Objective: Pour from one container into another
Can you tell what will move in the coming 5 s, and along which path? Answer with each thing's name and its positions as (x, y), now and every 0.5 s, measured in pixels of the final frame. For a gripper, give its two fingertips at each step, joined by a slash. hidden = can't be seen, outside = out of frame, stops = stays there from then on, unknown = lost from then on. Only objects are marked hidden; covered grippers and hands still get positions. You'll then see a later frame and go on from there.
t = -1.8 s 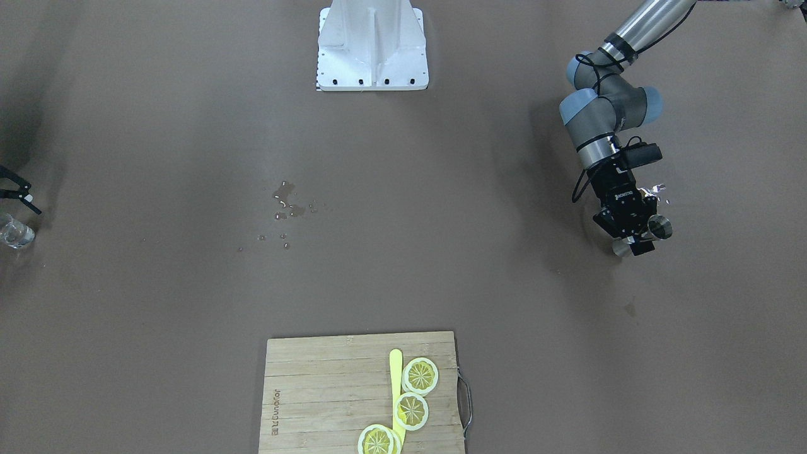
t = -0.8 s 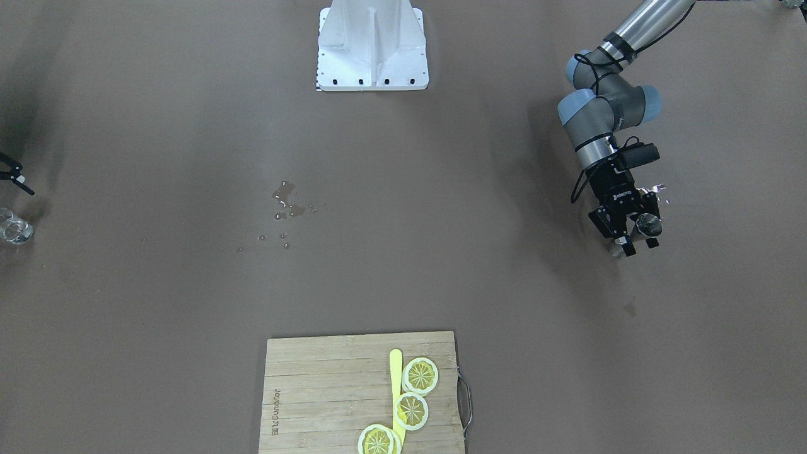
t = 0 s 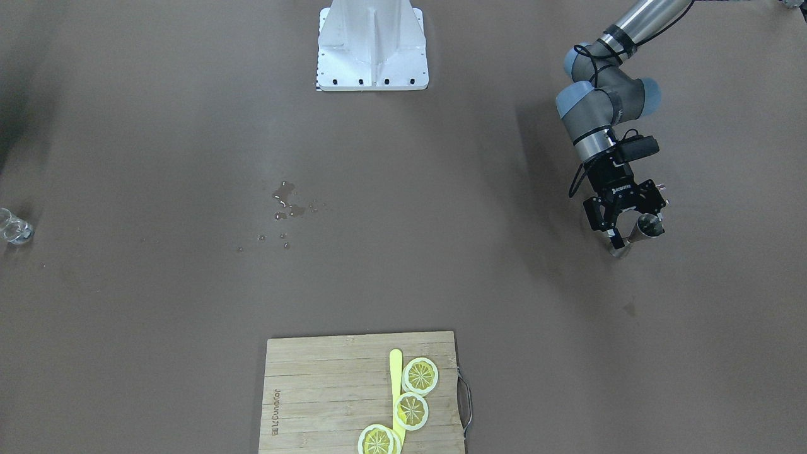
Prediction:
robot's left gripper: (659, 236)/(622, 248) (678, 217)/(639, 231) (691, 188)/(649, 205) (682, 179)/(634, 196) (621, 180)/(565, 189) (564, 184)/(505, 181) (585, 194)/(527, 180) (676, 209)/(613, 189) (801, 216)/(734, 195) outside/(803, 166) outside
robot's right gripper: (1, 178)/outside outside outside outside outside outside outside outside outside outside outside

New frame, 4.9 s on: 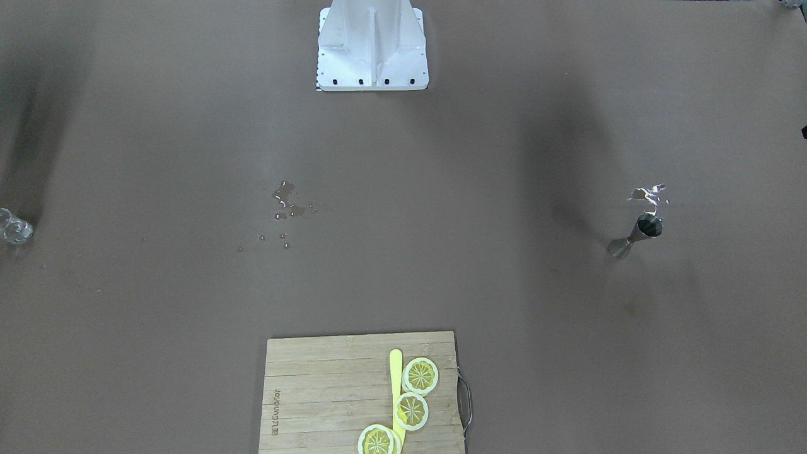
robot's left gripper: outside/(806, 135) outside outside outside outside outside stops

